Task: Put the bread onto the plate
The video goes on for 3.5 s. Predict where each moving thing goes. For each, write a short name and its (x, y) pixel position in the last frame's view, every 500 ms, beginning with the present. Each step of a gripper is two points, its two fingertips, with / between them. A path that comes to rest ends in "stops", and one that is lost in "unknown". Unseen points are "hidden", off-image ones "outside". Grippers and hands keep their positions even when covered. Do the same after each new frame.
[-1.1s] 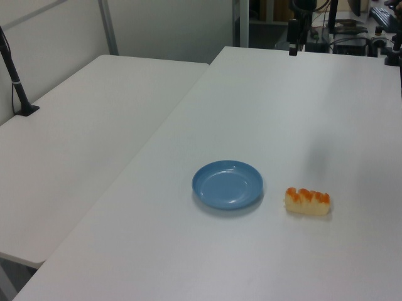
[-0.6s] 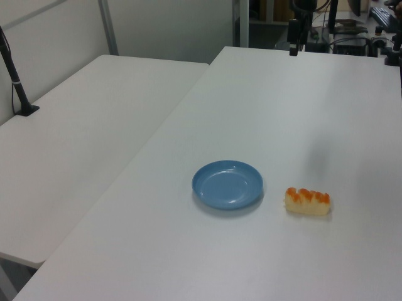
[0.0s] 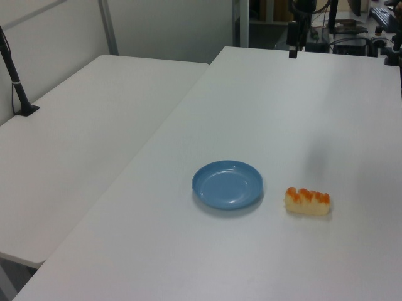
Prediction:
toy bread with orange topping: (307, 202) (307, 202) (307, 202) (307, 202) (302, 199) (258, 160) (232, 174) (225, 186)
gripper: (302, 48)/(293, 59) (294, 84)/(294, 99) (305, 138)/(308, 158) (303, 181)/(304, 203) (299, 194)/(300, 202) (258, 153)/(256, 159) (230, 165)/(228, 172) (228, 166)/(222, 185)

